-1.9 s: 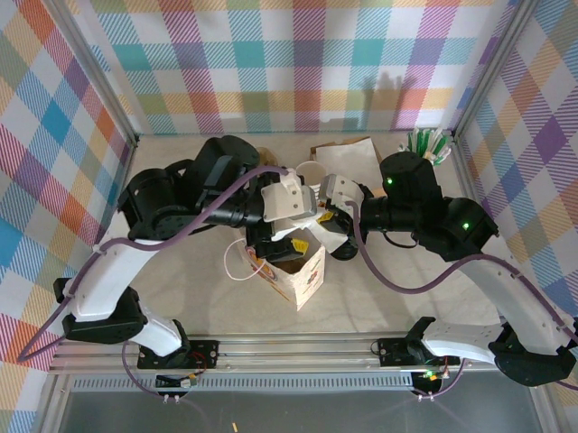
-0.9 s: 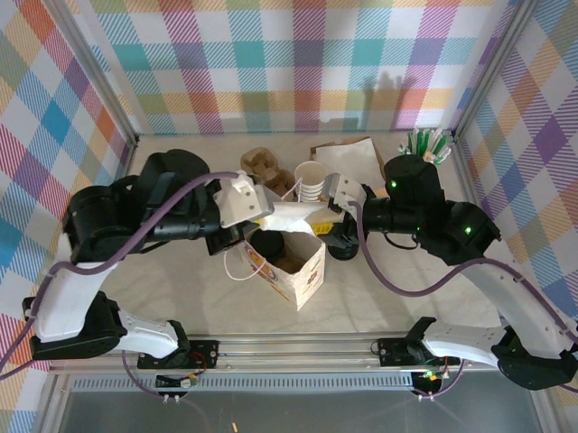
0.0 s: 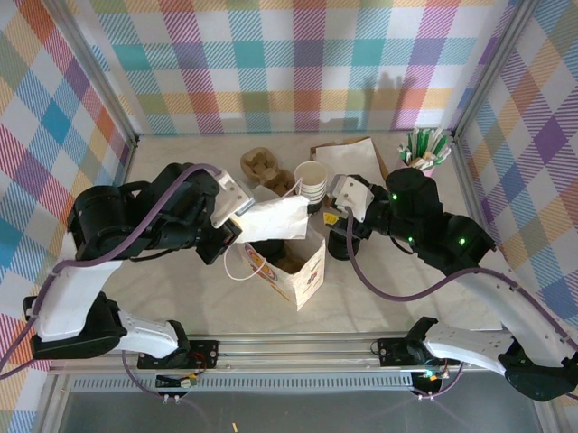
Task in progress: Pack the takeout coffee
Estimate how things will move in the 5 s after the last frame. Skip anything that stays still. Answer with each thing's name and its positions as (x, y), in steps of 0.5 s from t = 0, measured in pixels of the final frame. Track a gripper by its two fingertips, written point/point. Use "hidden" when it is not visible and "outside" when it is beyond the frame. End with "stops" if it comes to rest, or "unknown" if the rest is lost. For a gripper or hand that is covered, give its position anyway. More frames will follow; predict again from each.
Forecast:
white paper napkin: (273, 219) (277, 236) (279, 241) (280, 242) (289, 239) (289, 239) (288, 237) (287, 234) (274, 232) stops
robot's left gripper: (236, 228)/(236, 228) (241, 239)/(241, 239) (240, 246)/(240, 246) (245, 244)/(246, 244) (265, 232)/(265, 233) (266, 232)/(266, 233) (262, 233)/(262, 234) (249, 221)/(258, 239) (210, 221)/(225, 246) (210, 222)/(229, 252) (213, 215)/(233, 247)
robot's right gripper: (326, 212)/(338, 187) (326, 209)/(338, 184) (325, 211)/(337, 186) (324, 214)/(335, 189) (326, 219)/(337, 195) (301, 231)/(305, 205) (282, 233)/(283, 213) (277, 226)/(277, 226) (269, 222)/(269, 222) stops

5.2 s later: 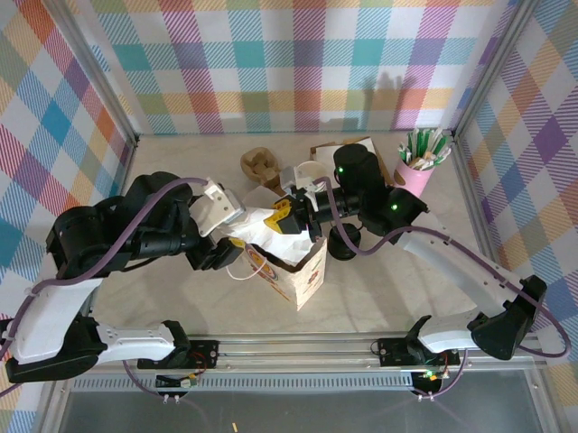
white paper napkin: (271, 232) (273, 233) (271, 235) (282, 235) (286, 238) (291, 241) (291, 253) (289, 255) (287, 257) stops
robot's left gripper: (223, 216)/(240, 242) (235, 226)/(235, 226) (242, 227)/(242, 227) (258, 227)/(258, 227) (263, 231)/(263, 231) (273, 240)/(273, 240) (283, 240)/(291, 252) (276, 212)/(289, 230) (245, 162)/(272, 181) (211, 155)/(243, 170) (201, 156)/(235, 170)
robot's right gripper: (266, 223)/(266, 222) (268, 225)/(267, 222) (276, 228)/(280, 203) (300, 220)/(311, 190) (319, 214)/(335, 183) (325, 214)/(343, 184) (330, 216)/(349, 186) (331, 193)/(355, 169) (338, 156)/(362, 153) (333, 165)/(355, 165) (341, 175)/(360, 175)

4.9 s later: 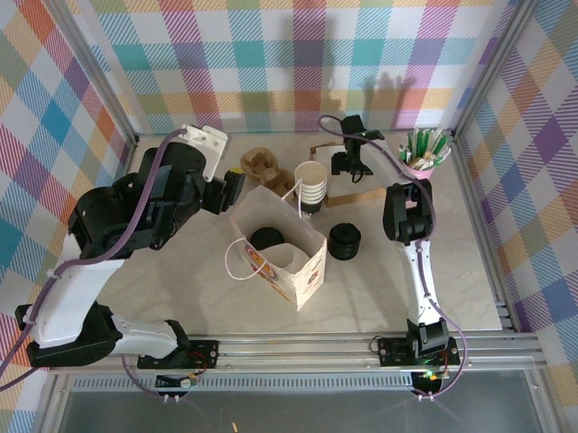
white paper napkin: (350, 167) (349, 169) (348, 168) (348, 166) (346, 141) (341, 143) (340, 173) (340, 184) (338, 188) (334, 190) (332, 190)
robot's left gripper: (200, 155)/(234, 170) (203, 156)/(236, 170) (202, 158)/(235, 173) (203, 159)/(236, 174) (206, 147)/(240, 161) (241, 116)/(272, 121) (298, 145)/(316, 141) (308, 159)/(318, 156) (313, 173)/(313, 173) (280, 155)/(295, 151) (314, 163)/(328, 195)
robot's right gripper: (339, 171)/(361, 171) (344, 175)/(355, 175) (345, 175)/(356, 174) (351, 168)/(352, 168) (351, 146)/(352, 146) (342, 145)/(343, 145) (343, 181)/(343, 181) (343, 192)/(343, 192) (344, 197)/(344, 197) (346, 196)/(347, 195) (339, 198)/(339, 198)

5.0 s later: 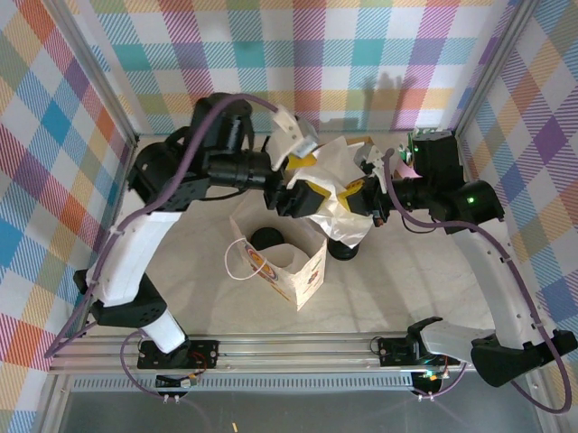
white paper napkin: (332, 190) (336, 203) (332, 215) (329, 227) (318, 224) (308, 221) (284, 211) (271, 216) (271, 219) (268, 221) (261, 224)
robot's left gripper: (314, 162)/(328, 194) (322, 169)/(331, 205) (318, 179)/(324, 216) (317, 195)/(321, 227) (302, 219)/(303, 226) (292, 217)/(292, 217) (247, 215)/(247, 215) (229, 213)/(230, 214) (231, 222)/(232, 222) (239, 222)/(239, 223) (233, 220)/(234, 220)
robot's right gripper: (339, 198)/(339, 198) (340, 207)/(340, 207) (337, 220)/(337, 219) (341, 230)/(341, 229) (343, 229)/(343, 228) (340, 238)/(347, 212) (320, 231)/(327, 207) (306, 221)/(315, 191) (306, 214)/(318, 184) (279, 241)/(282, 205) (265, 230)/(267, 216)

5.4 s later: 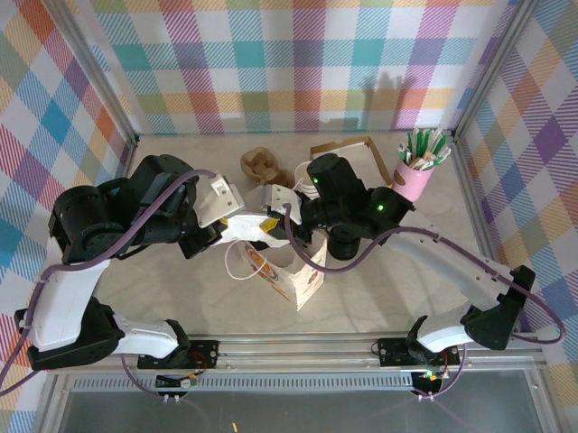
white paper napkin: (255, 226) (262, 233) (264, 235) (271, 236) (268, 235) (274, 237) (280, 240) (285, 244) (293, 251) stops
robot's left gripper: (223, 220)/(223, 220) (201, 209)/(224, 252) (233, 202)/(253, 243) (247, 218)/(253, 234) (246, 225)/(246, 225) (264, 223)/(265, 224) (281, 231)/(281, 232) (280, 246)/(281, 247) (297, 254)/(300, 258) (298, 242)/(309, 256) (296, 231)/(311, 246)
robot's right gripper: (264, 227)/(264, 226) (279, 236)/(279, 234) (277, 239)/(277, 238) (279, 240)/(279, 239) (292, 242)/(302, 210) (309, 232)/(324, 200) (319, 232)/(337, 200) (322, 232)/(340, 201) (326, 232)/(345, 200) (331, 230)/(351, 199) (332, 232)/(350, 201)

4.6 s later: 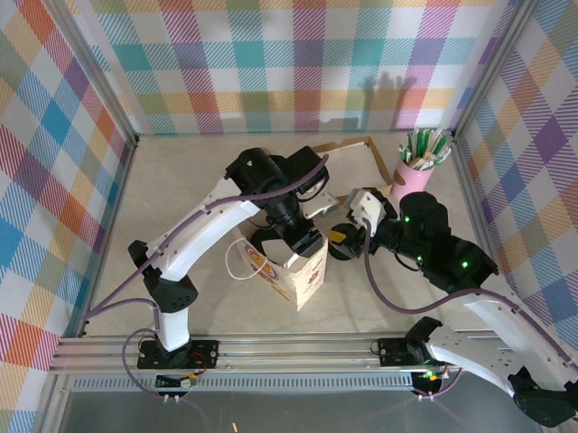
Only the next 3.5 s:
white paper napkin: (296, 253) (294, 251) (292, 261) stops
robot's left gripper: (299, 238)/(311, 251) (298, 234)/(307, 243) (300, 255)/(300, 255) (307, 261)/(308, 262) (296, 242)/(311, 253) (208, 157)/(238, 162) (140, 207)/(168, 199) (178, 220)/(204, 215)
robot's right gripper: (332, 230)/(351, 199) (332, 232)/(350, 201) (332, 232)/(349, 203) (334, 233)/(351, 205) (334, 234)/(351, 206) (349, 199)/(374, 177) (395, 210)/(424, 210) (383, 216)/(410, 213)

